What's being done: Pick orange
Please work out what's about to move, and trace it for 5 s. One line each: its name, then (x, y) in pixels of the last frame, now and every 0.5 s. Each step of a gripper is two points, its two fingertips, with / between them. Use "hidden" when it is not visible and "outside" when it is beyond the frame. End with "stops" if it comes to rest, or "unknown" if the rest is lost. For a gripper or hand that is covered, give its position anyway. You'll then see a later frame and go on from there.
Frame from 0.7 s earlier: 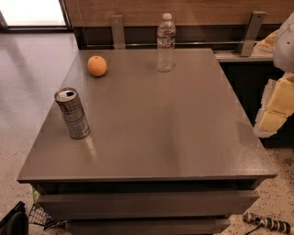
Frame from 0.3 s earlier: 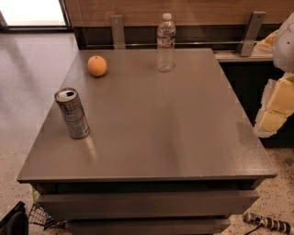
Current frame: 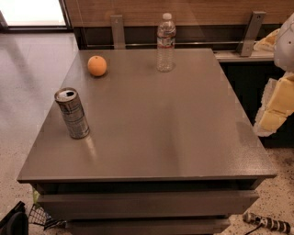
robot gripper: (260, 132)/(255, 47) (233, 105)/(243, 29) (200, 85)/(223, 22) (173, 75)/(204, 23) (163, 73)/(196, 28) (148, 80)/(179, 39) (133, 84)/(163, 48) (120, 85)/(150, 52) (112, 82)/(141, 50) (103, 79)/(133, 49) (95, 78)/(125, 49)

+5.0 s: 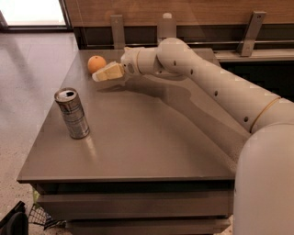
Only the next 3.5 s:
orange: (97, 66) (97, 66) (97, 66) (94, 67) (93, 67) (92, 65) (88, 52) (86, 40)
robot gripper: (95, 78)/(125, 49) (90, 76)/(116, 51) (85, 74)/(108, 53) (85, 69)/(95, 59) (84, 69)/(93, 59) (83, 67)/(92, 57) (80, 55)/(89, 44) (78, 44)/(88, 32)

